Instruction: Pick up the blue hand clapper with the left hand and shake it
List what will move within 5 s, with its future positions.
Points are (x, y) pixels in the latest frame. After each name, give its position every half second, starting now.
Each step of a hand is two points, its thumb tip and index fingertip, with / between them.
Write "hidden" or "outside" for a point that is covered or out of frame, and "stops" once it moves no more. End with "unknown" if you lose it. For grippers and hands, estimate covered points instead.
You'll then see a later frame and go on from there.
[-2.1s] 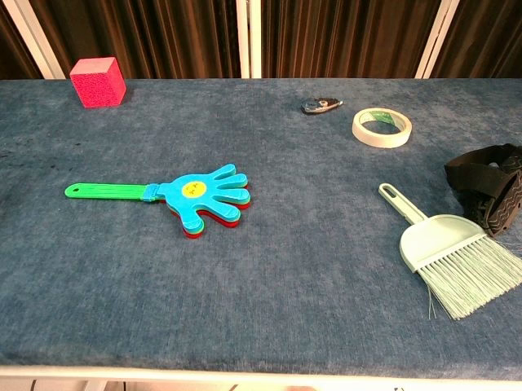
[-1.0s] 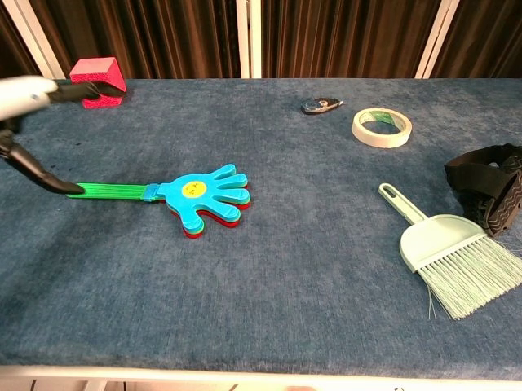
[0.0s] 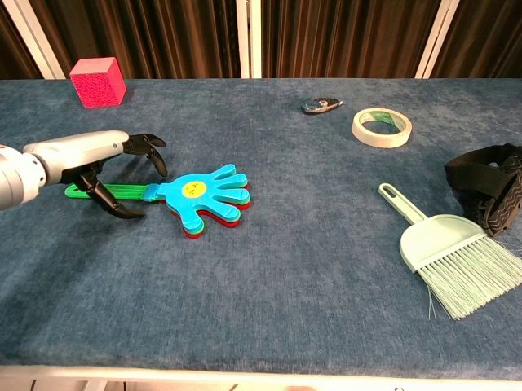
blue hand clapper with green handle: (173, 195) (170, 195) (162, 156) (138, 136) (119, 91) (104, 54) hidden hidden (120, 69) (122, 94) hidden
left robot hand: (144, 215)/(166, 175) (145, 208)/(155, 183) (139, 163)/(143, 138) (121, 145)/(125, 119) (106, 140)/(117, 87) (102, 128)/(101, 65) (90, 81)/(77, 44) (82, 69)/(72, 52) (90, 117)/(86, 98) (87, 125)/(85, 108) (64, 2)/(54, 0)

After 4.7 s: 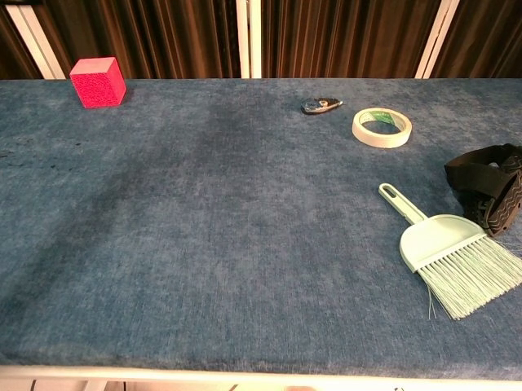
blue hand clapper with green handle: hidden hidden (90, 2) hidden (132, 81) (131, 122) hidden hidden (141, 87) (147, 98) (175, 48)
left robot hand: outside (64, 2)/(54, 0) (76, 42)/(69, 28) outside (104, 118)/(99, 103) (95, 132)/(90, 116) (85, 31)/(73, 24) outside (113, 111)/(104, 99) (121, 123)/(113, 112) (156, 91)/(148, 78)

